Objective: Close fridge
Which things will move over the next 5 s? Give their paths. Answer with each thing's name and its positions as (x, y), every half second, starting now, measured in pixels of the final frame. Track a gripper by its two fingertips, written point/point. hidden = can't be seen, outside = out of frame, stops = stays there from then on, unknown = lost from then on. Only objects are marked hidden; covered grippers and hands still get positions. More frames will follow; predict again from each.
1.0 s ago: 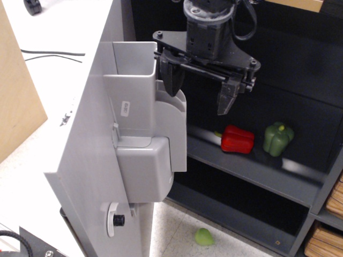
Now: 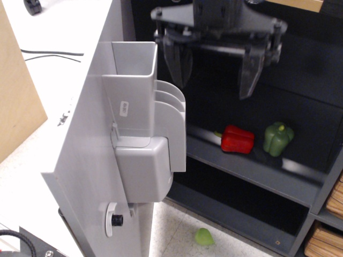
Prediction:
grey toy fridge door: (108, 154) (108, 154) (108, 154) (135, 150) (180, 143) (218, 135) (228, 126) (228, 126) (229, 125) (236, 116) (239, 110)
black robot gripper: (182, 88)/(244, 99) (117, 49)/(188, 58) (50, 68)/(120, 74) (87, 84)/(155, 88) (164, 78)/(231, 79) (221, 72)/(288, 71) (196, 70)/(265, 72) (191, 131)/(247, 143) (229, 136)/(280, 152) (251, 121)/(298, 138) (266, 113)/(312, 127)

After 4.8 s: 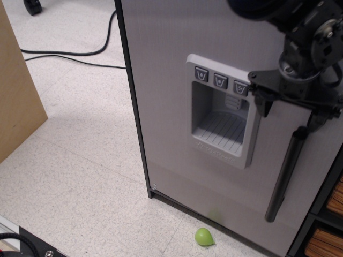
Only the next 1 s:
black robot gripper: (264, 117)/(310, 132) (263, 111)/(309, 125) (237, 123)/(285, 137)

